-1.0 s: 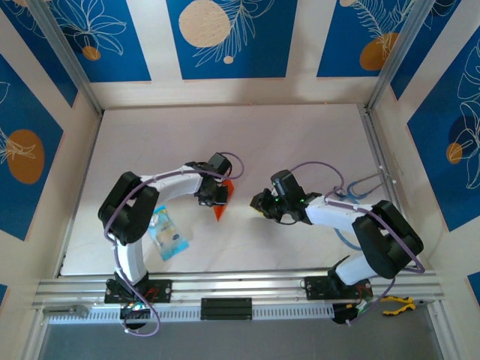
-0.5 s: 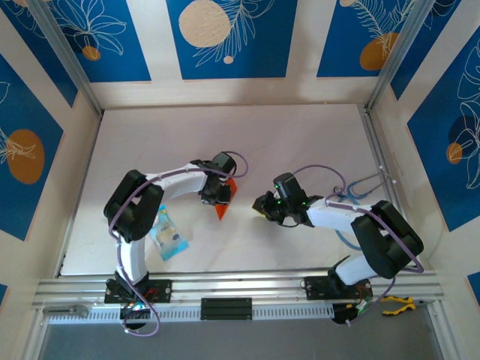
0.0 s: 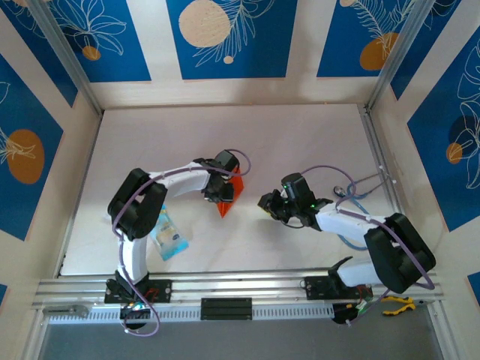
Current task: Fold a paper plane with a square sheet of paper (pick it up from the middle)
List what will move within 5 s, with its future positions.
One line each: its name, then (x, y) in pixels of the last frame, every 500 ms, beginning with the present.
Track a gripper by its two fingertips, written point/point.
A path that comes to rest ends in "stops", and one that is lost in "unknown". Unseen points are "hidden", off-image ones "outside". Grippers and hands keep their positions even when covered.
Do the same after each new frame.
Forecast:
robot's left gripper: (221, 200)/(228, 201) (222, 198)/(230, 197) (223, 196)/(232, 195) (222, 188)/(234, 187) (203, 180)/(217, 178) (181, 189)/(196, 186) (176, 191)/(190, 187) (175, 192)/(190, 188) (175, 192)/(189, 189) (160, 190)/(184, 186) (133, 176)/(160, 172)
robot's right gripper: (260, 204)/(264, 207) (267, 203)/(270, 207) (269, 202)/(273, 205) (272, 201)/(275, 205) (258, 195)/(263, 199) (237, 183)/(242, 187) (238, 187)/(241, 189) (242, 185)/(243, 185) (243, 185)/(244, 185) (255, 175)/(265, 178) (303, 169)/(323, 169)

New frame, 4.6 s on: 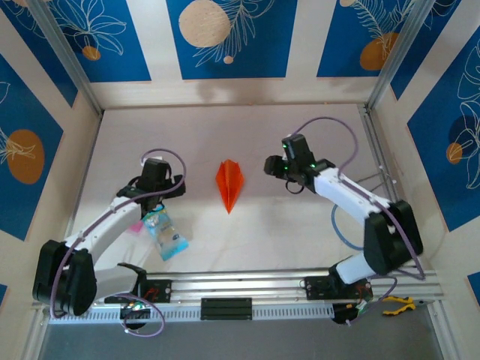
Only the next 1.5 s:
robot's left gripper: (151, 187)/(177, 183) (134, 172)/(161, 170) (139, 176)/(165, 176) (137, 171)/(164, 171)
robot's right gripper: (269, 167)/(281, 169) (308, 169)/(328, 169) (303, 172)/(327, 170) (305, 167)/(329, 167)

